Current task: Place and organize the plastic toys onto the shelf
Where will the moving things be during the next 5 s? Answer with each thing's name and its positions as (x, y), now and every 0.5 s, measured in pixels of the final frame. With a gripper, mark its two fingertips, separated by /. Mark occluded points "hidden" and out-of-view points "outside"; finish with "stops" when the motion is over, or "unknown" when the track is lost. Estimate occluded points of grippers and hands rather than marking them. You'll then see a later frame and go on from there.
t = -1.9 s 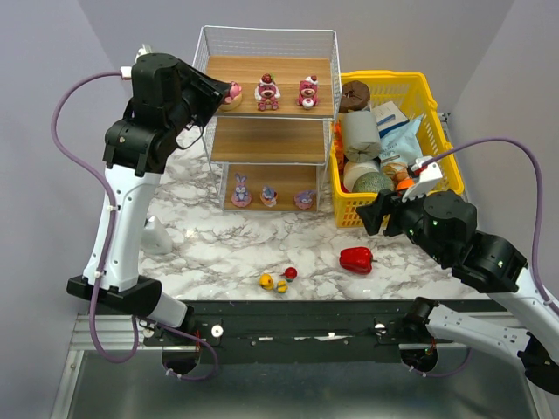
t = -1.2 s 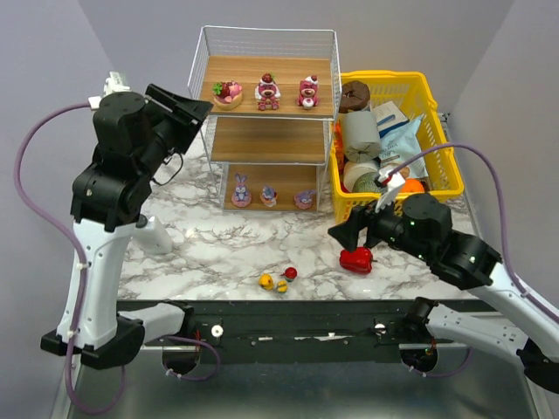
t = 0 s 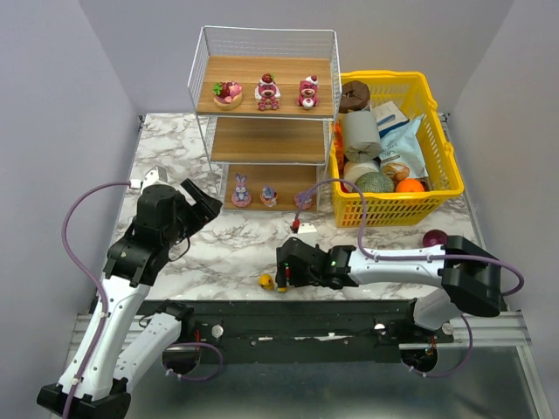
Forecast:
red-haired doll figurine: (289, 275) hidden hidden hidden (307, 218) hidden hidden hidden hidden (295, 203) (293, 201)
robot's left gripper: (198, 217)/(219, 202) (198, 216)/(220, 201) (196, 215)/(220, 200) (221, 207)/(243, 202) (284, 213)/(303, 225) (303, 214)/(320, 228) (311, 216)/(323, 227) (310, 215)/(324, 227) (311, 217)/(319, 223) (300, 208)/(308, 214) (295, 201)/(304, 205)
robot's right gripper: (277, 279)/(300, 276) (283, 274)/(300, 272) (285, 268)/(297, 266) (300, 216)/(313, 214) (305, 214)/(318, 211) (306, 218)/(319, 215) (309, 222)/(321, 218) (309, 222)/(321, 219) (307, 220)/(319, 217) (309, 212)/(327, 208) (306, 192)/(324, 186)

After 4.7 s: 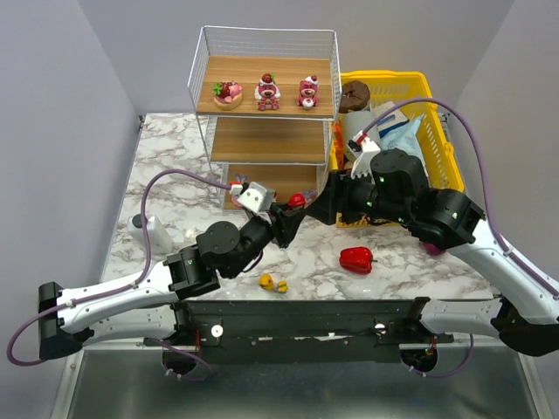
red-haired doll figurine: (295, 203) (292, 199) (287, 198) (284, 197) (282, 197) (287, 183) (292, 163) (293, 149) stops
robot's left gripper: (297, 204)/(305, 209) (294, 197)/(303, 201) (292, 193)/(301, 196) (288, 192)/(298, 195) (285, 191)/(298, 194) (263, 191)/(290, 198) (213, 204)/(242, 206) (200, 217)/(228, 218) (192, 224)/(218, 222) (193, 229)/(220, 228) (193, 229)/(220, 228)
robot's right gripper: (307, 209)/(325, 205) (297, 186)/(316, 181) (286, 189)/(303, 184) (282, 188)/(293, 185) (282, 185)/(293, 183) (285, 176)/(298, 174) (288, 166)/(301, 163) (288, 146)/(300, 145) (285, 149)/(298, 148) (288, 148)/(300, 147) (290, 143)/(302, 143)

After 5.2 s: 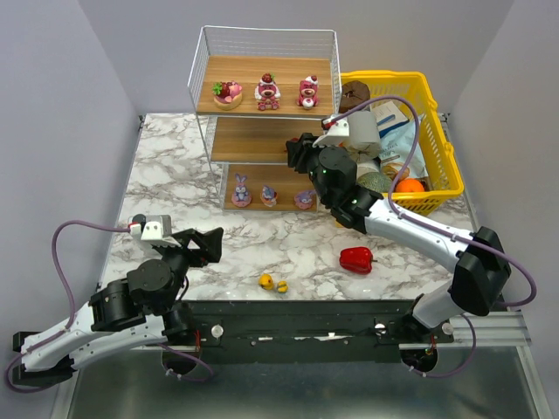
robot's left gripper: (193, 229)/(220, 228) (193, 229)/(220, 228) (193, 230)/(221, 229) (193, 230)/(220, 229) (193, 231)/(220, 230) (192, 231)/(219, 229) (195, 228)/(223, 226) (226, 238)/(255, 240) (247, 267)/(271, 270) (254, 272)/(274, 275) (257, 274)/(275, 277)
robot's right gripper: (290, 142)/(302, 142) (291, 142)/(303, 142) (292, 139)/(305, 140) (291, 139)/(306, 140) (290, 139)/(307, 141) (288, 144)/(312, 146) (297, 146)/(323, 150) (308, 158)/(333, 158) (322, 174)/(348, 174) (324, 178)/(351, 178) (324, 178)/(350, 179)

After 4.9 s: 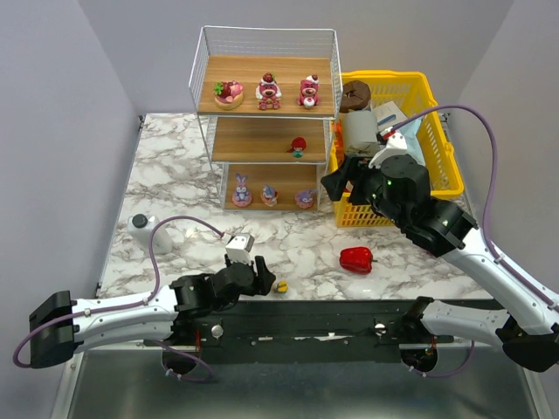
robot's left gripper: (257, 273)/(275, 276) (258, 277)/(273, 280) (261, 276)/(271, 278) (261, 226)/(274, 226) (258, 165)/(272, 164) (254, 150)/(267, 147) (261, 149)/(274, 147) (262, 146)/(276, 144) (261, 147)/(279, 145) (258, 147)/(281, 144) (245, 162)/(269, 158)
robot's right gripper: (324, 178)/(350, 179) (324, 180)/(351, 180) (325, 181)/(352, 182) (335, 183)/(361, 183) (347, 193)/(374, 193) (348, 193)/(375, 193) stops

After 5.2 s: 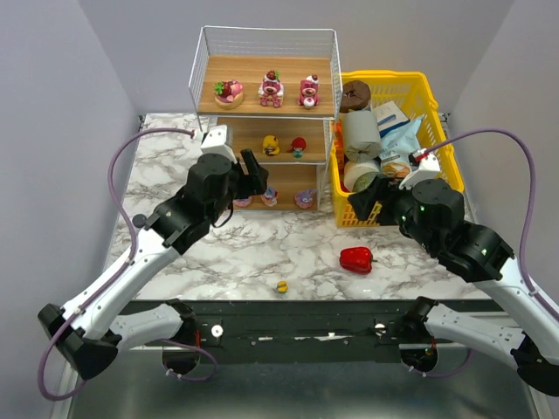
robot's left gripper: (243, 174)/(267, 171) (278, 264)/(300, 271) (277, 282)/(302, 284) (275, 284)/(298, 283) (281, 286)/(294, 285) (278, 278)/(288, 278) (254, 208)/(264, 205) (234, 163)/(245, 160) (233, 154)/(244, 151) (233, 151)/(243, 149) (235, 147)/(245, 144)
robot's right gripper: (351, 196)/(378, 196) (348, 206)/(376, 205) (350, 210)/(378, 208) (348, 208)/(377, 206) (348, 210)/(377, 207) (349, 210)/(378, 207) (351, 207)/(380, 205) (361, 204)/(390, 202) stops

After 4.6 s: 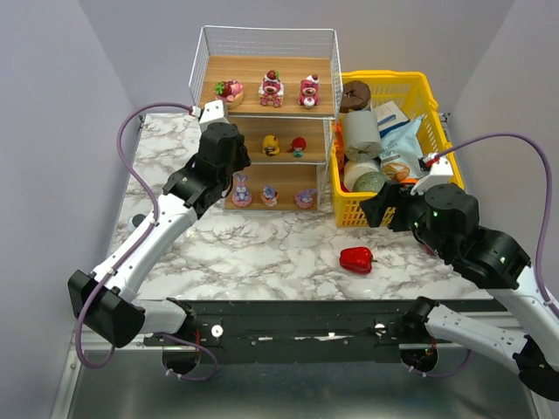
robot's left gripper: (233, 150)/(243, 148) (234, 146)/(244, 144) (235, 144)/(245, 141) (234, 142)/(249, 139) (230, 144)/(252, 139) (229, 148)/(248, 145) (230, 148)/(247, 146) (232, 149)/(253, 149) (232, 155)/(249, 155) (229, 156)/(244, 156) (222, 164)/(239, 163)

